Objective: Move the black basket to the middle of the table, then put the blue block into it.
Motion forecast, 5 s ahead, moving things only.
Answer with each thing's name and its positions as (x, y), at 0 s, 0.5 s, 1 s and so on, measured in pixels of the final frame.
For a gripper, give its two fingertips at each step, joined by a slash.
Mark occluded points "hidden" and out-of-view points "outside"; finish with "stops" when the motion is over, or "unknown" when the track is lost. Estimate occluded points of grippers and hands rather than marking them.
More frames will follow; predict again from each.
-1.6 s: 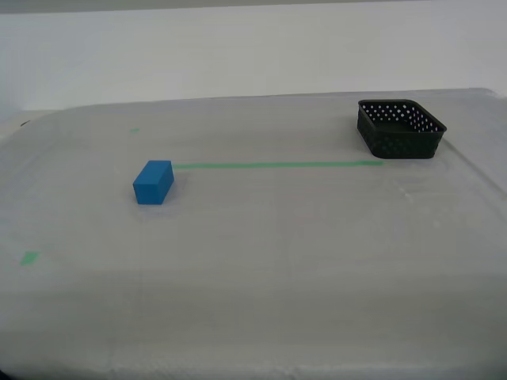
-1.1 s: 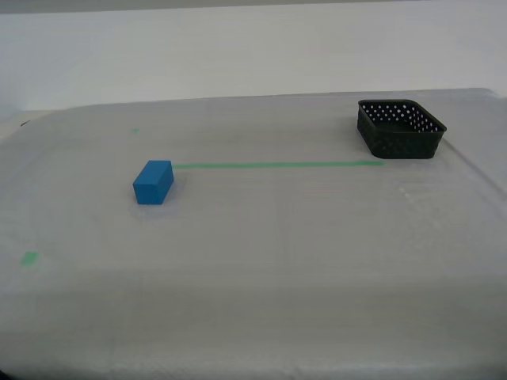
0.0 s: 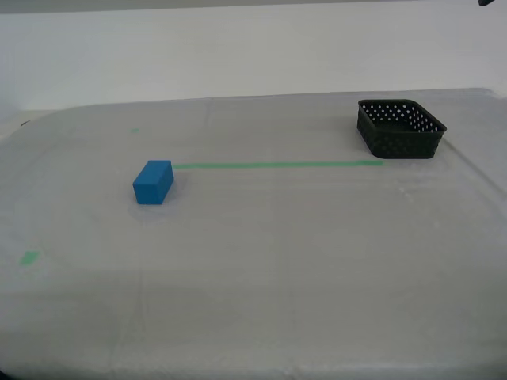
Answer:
right gripper: (480, 5)/(484, 6) (461, 23)/(465, 24) (457, 28)/(463, 29) (454, 34)/(461, 34) (445, 35)/(468, 35) (436, 35)/(476, 34) (433, 34)/(476, 32) (437, 37)/(477, 35) (439, 37)/(481, 35) (433, 48)/(480, 45) (428, 65)/(473, 62)

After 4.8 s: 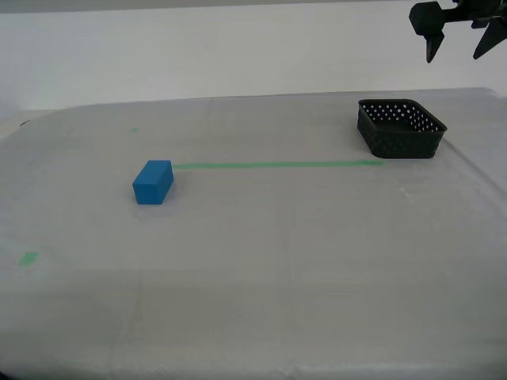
black perforated basket: (401, 129) (401, 129) (401, 129) (401, 129) (401, 129) (401, 129) (401, 129) (401, 129) (397, 128) (399, 114) (402, 98)
right gripper: (429, 63)/(475, 59) (427, 68)/(471, 66) (423, 77)/(466, 77) (413, 99)/(452, 101) (410, 113)/(448, 114) (407, 126)/(444, 127) (406, 131)/(442, 132) (413, 129)/(431, 130) (415, 128)/(422, 129) (418, 114)/(423, 115) (423, 96)/(428, 97)

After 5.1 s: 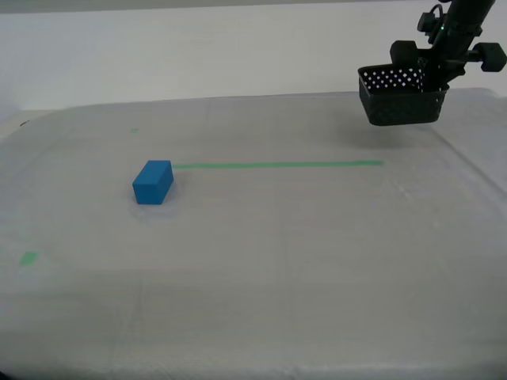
black perforated basket: (402, 94) (391, 94) (363, 95) (327, 96) (302, 102) (285, 111) (278, 130) (275, 150) (274, 154) stops
right gripper: (424, 92)/(429, 93) (414, 94)/(419, 94) (387, 96)/(392, 97) (353, 98)/(358, 99) (331, 105)/(336, 105) (316, 113)/(321, 114) (308, 132)/(313, 133) (304, 151)/(309, 152) (303, 153)/(308, 154) (302, 152)/(312, 153) (298, 144)/(322, 145)

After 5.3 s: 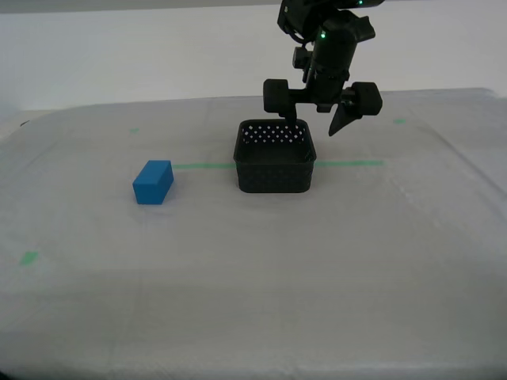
right gripper: (293, 135)/(330, 135) (303, 109)/(350, 108) (337, 84)/(388, 82) (398, 71)/(455, 67) (437, 70)/(495, 66) (452, 72)/(505, 68) stops

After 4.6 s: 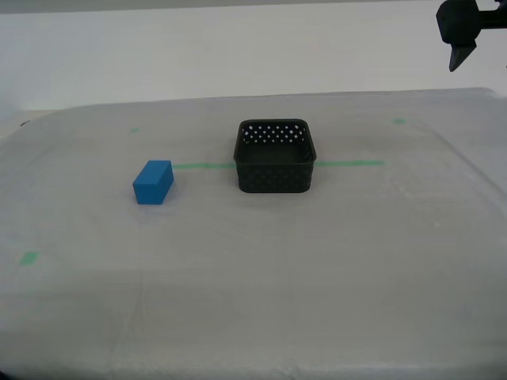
left gripper: outside outside outside outside outside (0, 12)/(42, 2) (0, 37)/(51, 28) (20, 71)/(84, 63) (66, 103)/(128, 96) (115, 138)/(166, 132) (130, 165)/(177, 163)

